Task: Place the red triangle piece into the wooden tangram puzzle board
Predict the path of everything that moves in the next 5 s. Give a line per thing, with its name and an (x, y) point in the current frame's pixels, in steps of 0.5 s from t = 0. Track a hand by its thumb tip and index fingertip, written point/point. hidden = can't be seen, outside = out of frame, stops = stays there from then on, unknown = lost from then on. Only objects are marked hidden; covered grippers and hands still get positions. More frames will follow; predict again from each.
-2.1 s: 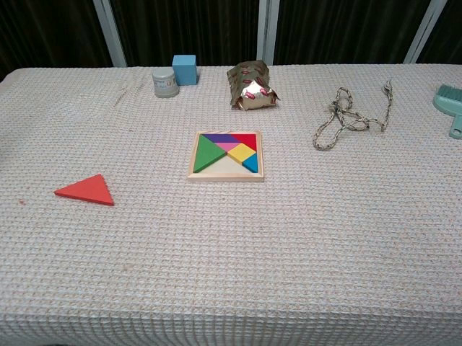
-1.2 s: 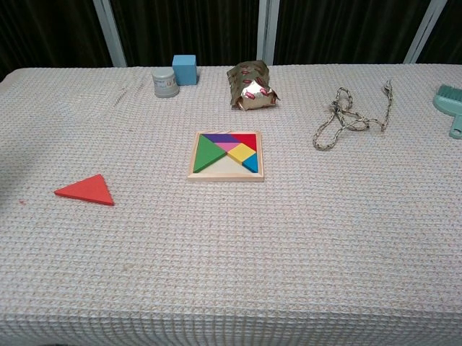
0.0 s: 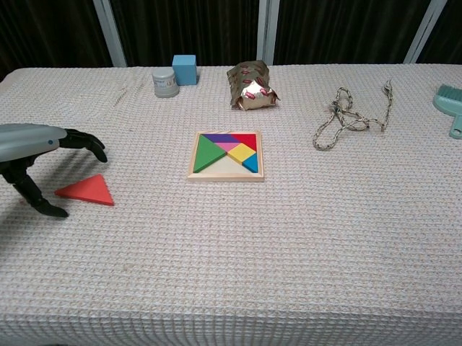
large red triangle piece: (89, 190) (89, 190) (89, 190) (89, 190) (89, 190) (89, 189) (93, 182) (116, 171) (162, 161) (192, 159) (211, 162)
robot hand: (67, 216)/(105, 161) (69, 216)/(103, 169) (77, 207)/(108, 167) (80, 203)/(105, 171) (83, 203)/(104, 173) (84, 201)/(102, 174) (88, 193)/(104, 167) (111, 181)/(124, 156) (159, 171)/(167, 146) (191, 169)/(195, 145) (210, 171)/(212, 147)

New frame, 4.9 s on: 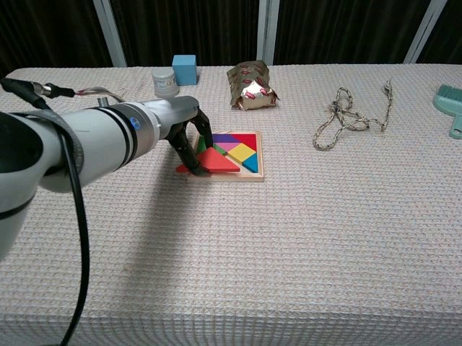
large red triangle piece: (209, 162) (219, 160) (227, 163) (227, 162) (226, 163) (225, 159) (225, 159) (226, 159) (227, 162) stops
robot hand: (208, 172)/(210, 148) (218, 169)/(219, 145) (227, 174)/(228, 149) (227, 173)/(227, 147) (226, 174)/(227, 148) (224, 165)/(230, 136) (215, 160)/(221, 134) (207, 171)/(213, 148) (208, 177)/(212, 157) (208, 174)/(212, 155) (235, 172)/(247, 138)

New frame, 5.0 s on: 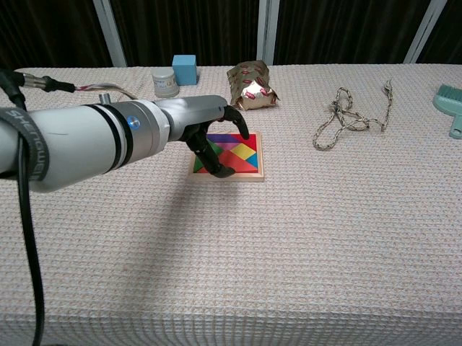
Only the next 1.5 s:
robot hand: (235, 172)/(247, 138) (228, 184)/(241, 155) (193, 166)/(204, 130) (88, 129)/(101, 37)

